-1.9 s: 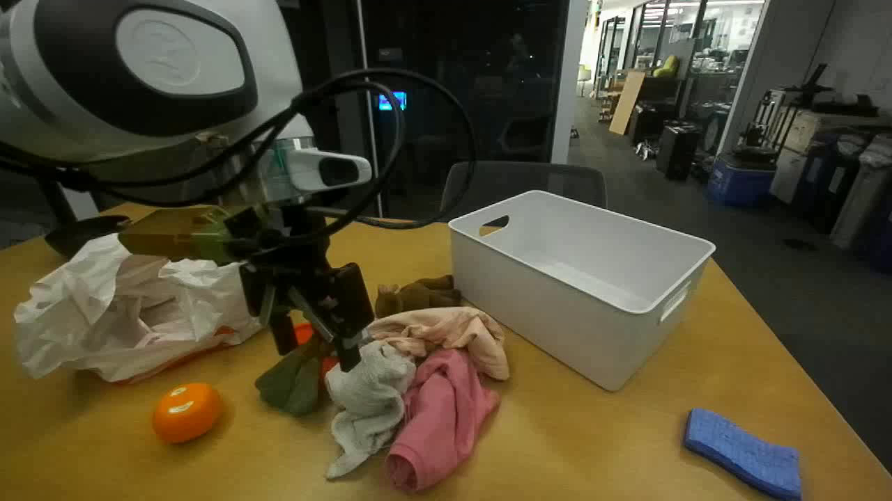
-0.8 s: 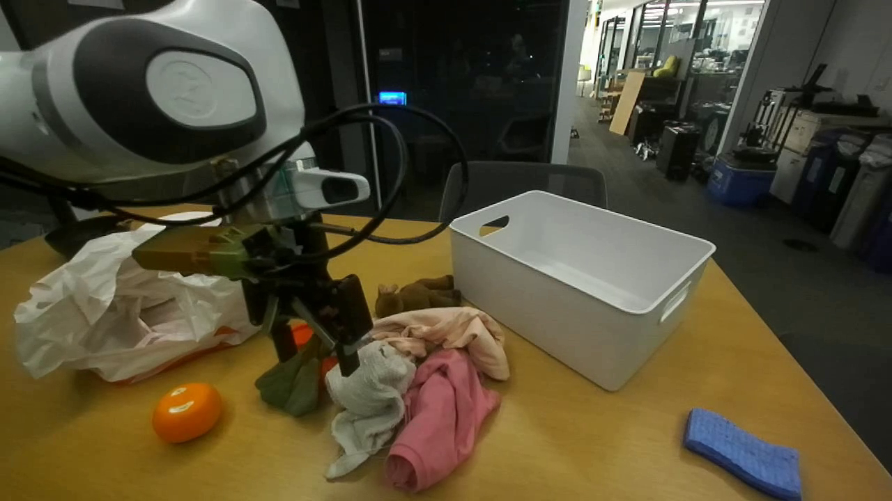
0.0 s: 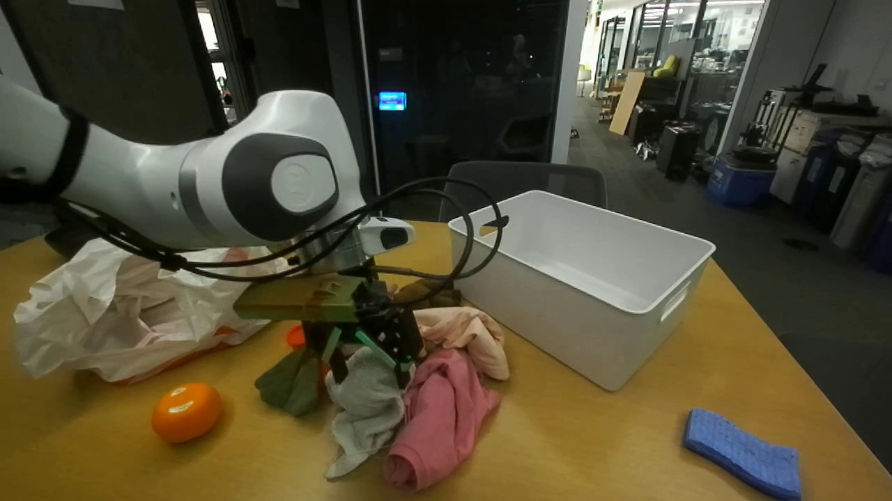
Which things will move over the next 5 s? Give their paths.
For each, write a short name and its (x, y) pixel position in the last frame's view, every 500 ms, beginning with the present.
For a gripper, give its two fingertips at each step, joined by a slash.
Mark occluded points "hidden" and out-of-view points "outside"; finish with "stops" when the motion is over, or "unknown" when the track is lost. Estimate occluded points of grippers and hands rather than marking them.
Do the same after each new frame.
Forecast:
light grey towel: (368, 404) (371, 401) (382, 393) (377, 328) (368, 242) (319, 286) (263, 350) (245, 422) (265, 456) (275, 452) (276, 451)
gripper: (404, 385)/(346, 381) (412, 378)/(373, 379) (402, 350)/(395, 350) (381, 278)/(374, 278) (353, 186)/(345, 187) (279, 167)/(271, 169) (220, 247)/(210, 248) (247, 383)/(238, 383) (272, 421)/(262, 422) (315, 359)/(268, 366) (310, 300)/(251, 317)

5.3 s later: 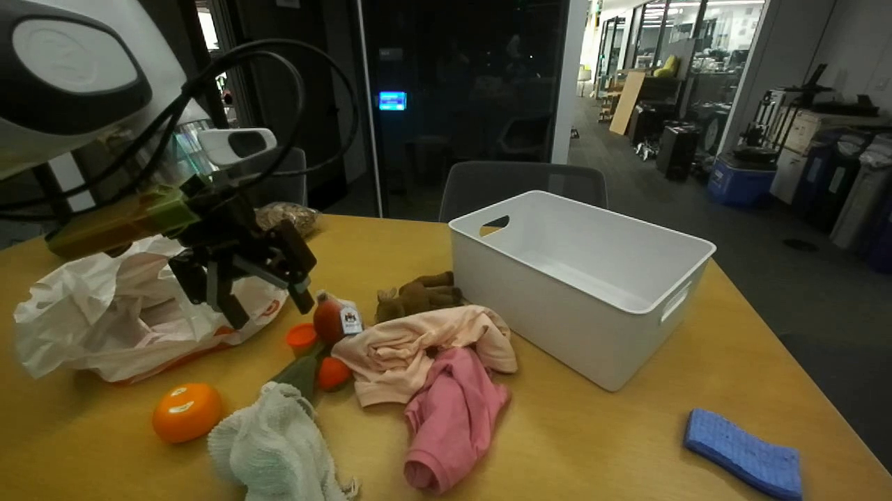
light grey towel: (276, 451) (276, 451) (280, 456) (273, 470) (282, 478) (299, 474) (322, 444) (270, 363) (202, 281) (141, 265) (157, 285)
gripper: (309, 308)/(248, 323) (307, 397)/(243, 389) (345, 431)/(286, 407) outside/(279, 463) outside/(293, 488) outside/(319, 498) (352, 432)/(349, 432) (315, 320)/(315, 320) (224, 248)/(224, 248) (155, 237)/(155, 237) (162, 262)/(162, 262)

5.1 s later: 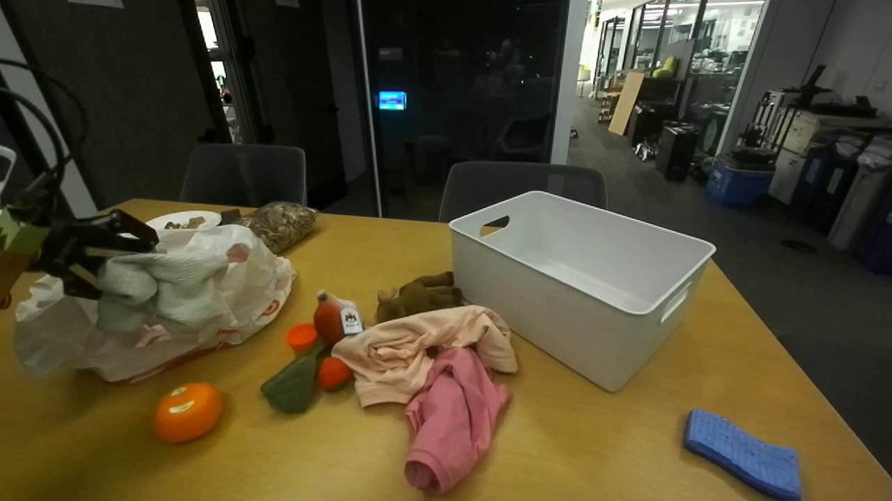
light grey towel: (160, 288) (155, 287) (117, 281) (137, 280) (162, 284) (176, 296) (190, 308) (195, 314) stops
gripper: (165, 266)/(165, 266) (159, 267)/(159, 267) (106, 257)/(106, 257) (126, 264)/(126, 264) (158, 265)/(158, 266) (190, 277)/(189, 279) (166, 286)/(144, 311) (110, 251)/(66, 291) (212, 249)/(161, 285) (348, 279)/(289, 304) (401, 345)/(338, 361)

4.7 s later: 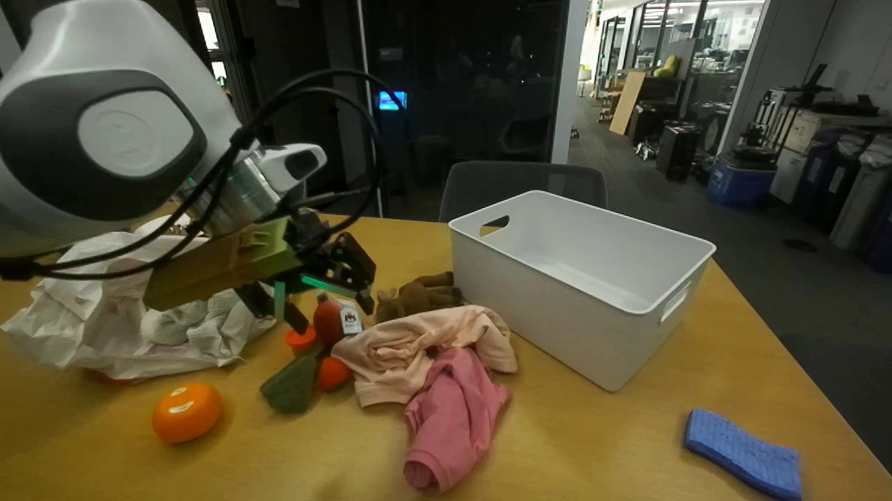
pink garment: (454, 416) (454, 416) (454, 417) (450, 418) (445, 405) (418, 355) (375, 278) (303, 259) (193, 308) (110, 333) (124, 331)
gripper: (371, 311)/(310, 330) (427, 369)/(364, 380) (468, 404)/(405, 408) (461, 424)/(419, 423) (444, 403)/(434, 404) (420, 348)/(410, 350) (377, 268)/(369, 272) (302, 255)/(292, 259) (195, 301)/(183, 306) (111, 326)/(97, 333) (122, 327)/(111, 335)

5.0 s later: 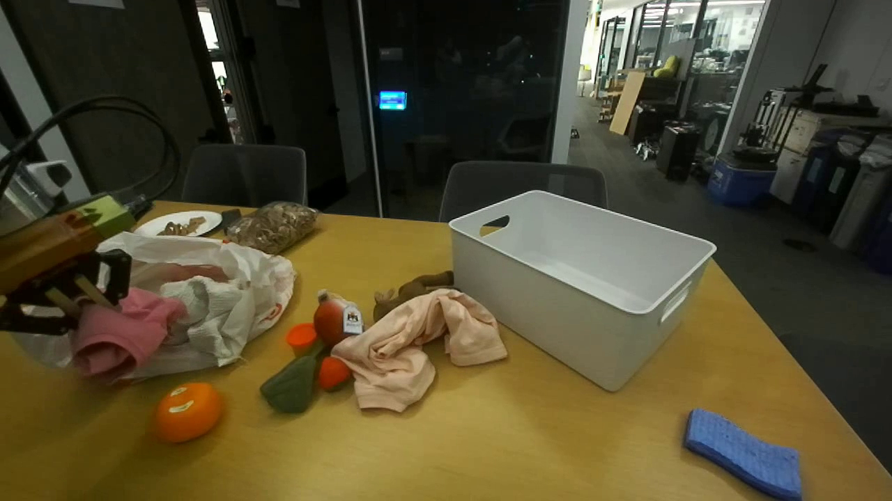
light grey towel: (194, 319) (201, 317) (203, 316) (203, 316) (208, 314) (217, 309) (226, 305) (231, 306) (232, 310) (234, 314) hidden
pink garment: (124, 331) (136, 321) (143, 309) (143, 303) (147, 305) (160, 308) (172, 311) (173, 313) (167, 316) (161, 319) (159, 322)
white plastic bag: (151, 305) (152, 307) (152, 309) (152, 310) (155, 310) (161, 308) stops
gripper: (122, 327)/(111, 335) (132, 323)/(123, 330) (138, 298)/(130, 304) (132, 307)/(124, 314) (141, 290)/(134, 296) (175, 307)/(168, 313) (191, 300)/(165, 317) (210, 272)/(158, 302) (282, 246)/(230, 272) (369, 274)/(314, 288) (415, 342)/(359, 351)

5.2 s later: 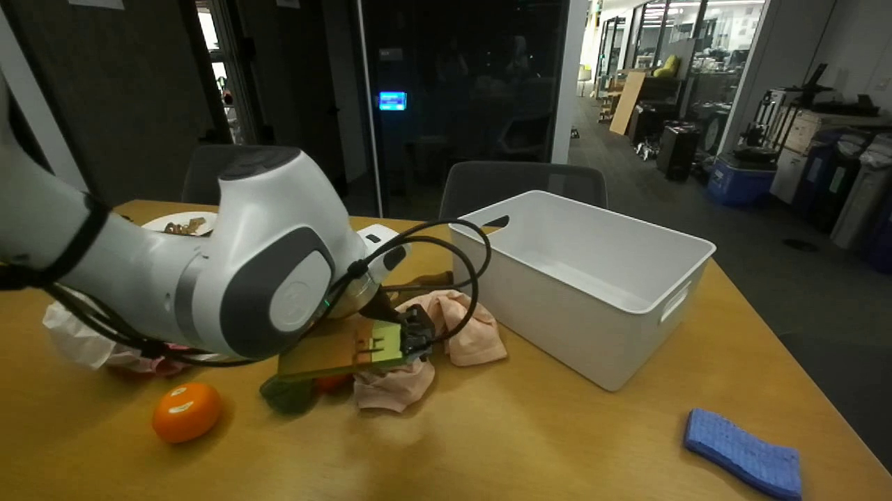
peach garment: (417, 344) (423, 343) (437, 336) (443, 326) (452, 316) (452, 319) (440, 358) (413, 419) (418, 422) (428, 414) (424, 424)
gripper: (421, 357)/(367, 366) (429, 360)/(377, 365) (434, 365)/(398, 367) (421, 353)/(414, 354) (423, 319)/(416, 320) (446, 289)/(438, 291) (454, 323)/(445, 326) (431, 388)/(419, 392) (439, 367)/(428, 373) (438, 362)/(429, 368) (439, 386)/(432, 392)

